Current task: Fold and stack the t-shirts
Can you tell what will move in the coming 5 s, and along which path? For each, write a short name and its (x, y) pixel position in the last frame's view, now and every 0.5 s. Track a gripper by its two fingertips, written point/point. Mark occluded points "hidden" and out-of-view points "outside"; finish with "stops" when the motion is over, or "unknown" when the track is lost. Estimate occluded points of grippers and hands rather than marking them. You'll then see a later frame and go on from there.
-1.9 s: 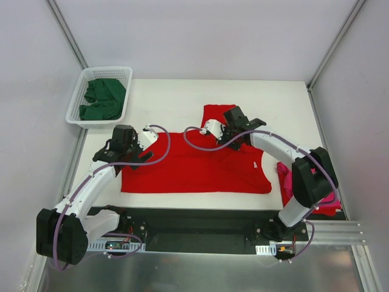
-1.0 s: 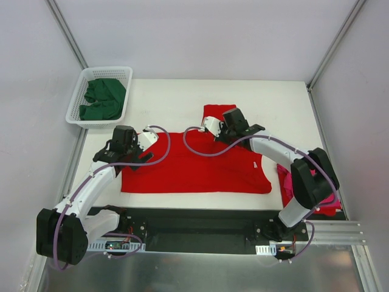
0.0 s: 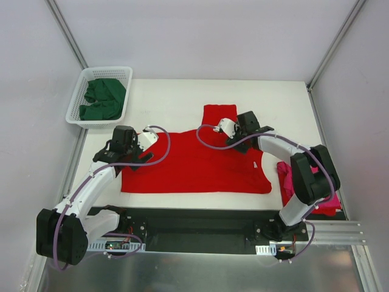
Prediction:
robot's left gripper: (123, 142)/(137, 160) (123, 143)/(137, 160) (123, 144)/(137, 161) (123, 144)/(137, 161) (124, 144)/(138, 160) (128, 138)/(143, 153) (130, 141)/(145, 156) stops
robot's right gripper: (239, 148)/(244, 137) (238, 152)/(243, 142) (238, 144)/(243, 134) (237, 136)/(244, 124) (225, 110)/(239, 98) (227, 113)/(241, 108) (225, 104)/(239, 98) (232, 114)/(244, 105) (230, 114)/(239, 102) (227, 117)/(235, 104) (228, 118)/(232, 112)

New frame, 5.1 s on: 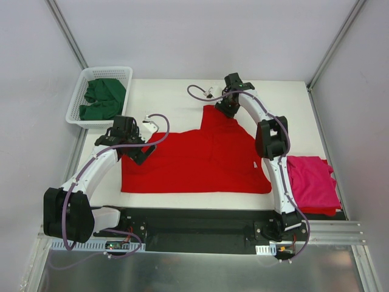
robot's right gripper: (228, 118)/(231, 112) (229, 119)/(231, 114) (231, 119)/(231, 119) (235, 121)/(235, 121) (241, 108)/(241, 108) (240, 109)/(240, 109) (237, 101)/(237, 101) (235, 113)/(235, 113) (236, 120)/(236, 120) (239, 125)/(239, 125) (241, 136)/(241, 136)

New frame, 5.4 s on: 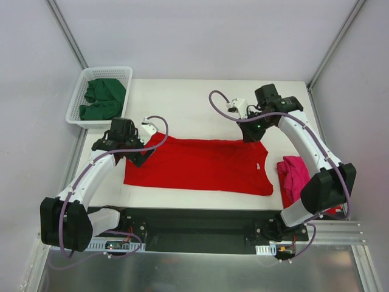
robot's left gripper: (130, 143)/(144, 159) (130, 144)/(144, 159) (128, 135)/(138, 155) (127, 111)/(132, 130) (129, 113)/(133, 132) (134, 120)/(136, 137) (139, 126)/(139, 127) (138, 124)/(139, 131) (137, 123)/(138, 132) (136, 120)/(137, 129) (136, 123)/(137, 132)
robot's right gripper: (244, 141)/(244, 141) (246, 150)/(246, 150) (246, 155)/(246, 155) stops

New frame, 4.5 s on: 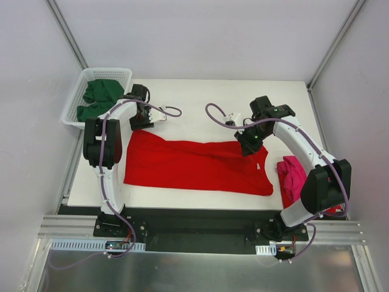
robot's left gripper: (136, 120)/(137, 129) (136, 123)/(137, 131) (136, 123)/(138, 131) (137, 127)/(138, 130) (137, 128)/(137, 129) (132, 125)/(132, 126) (131, 132)/(131, 133) (128, 136)/(128, 137) (126, 139)/(126, 140) (126, 141)/(126, 142) (125, 145)/(125, 146)
robot's right gripper: (243, 155)/(243, 155) (243, 155)/(243, 155) (243, 156)/(243, 156) (243, 156)/(243, 156) (244, 155)/(244, 155) (249, 150)/(249, 150) (253, 144)/(253, 144) (255, 142)/(255, 142) (258, 140)/(258, 140) (260, 139)/(260, 139) (262, 136)/(262, 136)

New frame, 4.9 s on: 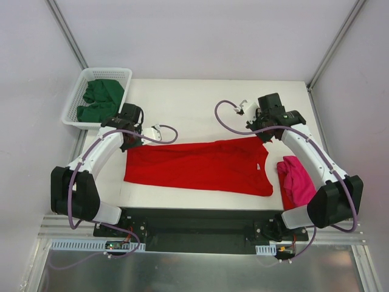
robot's left gripper: (125, 145)/(126, 145) (125, 146)/(125, 146) (124, 148)/(124, 149) (125, 151)/(125, 152) (127, 145)/(127, 146) (125, 138)/(125, 138) (125, 135)/(125, 135) (124, 130)/(124, 131) (124, 129)/(124, 130) (124, 131)/(124, 131) (124, 141)/(124, 141)
robot's right gripper: (261, 136)/(261, 136) (263, 137)/(263, 137) (264, 140)/(264, 140) (261, 149)/(261, 149) (262, 154)/(262, 154) (262, 156)/(262, 156) (264, 147)/(264, 147) (264, 149)/(264, 149) (264, 149)/(264, 149) (264, 155)/(264, 155) (264, 157)/(264, 157)

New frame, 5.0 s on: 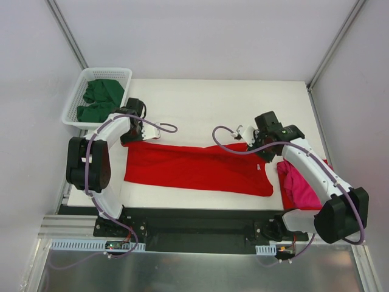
robot's left gripper: (124, 141)/(124, 141) (124, 143)/(124, 143) (123, 137)/(125, 156) (124, 132)/(128, 152) (123, 132)/(128, 152) (126, 137)/(131, 157) (126, 139)/(131, 160) (126, 140)/(131, 161) (126, 142)/(132, 162) (127, 142)/(132, 162) (130, 139)/(137, 160)
robot's right gripper: (264, 157)/(264, 157) (264, 164)/(264, 164) (261, 172)/(270, 155) (247, 162)/(258, 147) (237, 165)/(244, 156) (237, 162)/(244, 154) (239, 158)/(240, 156) (235, 163)/(235, 163) (227, 177)/(227, 177) (222, 190)/(223, 185) (235, 161)/(246, 147)

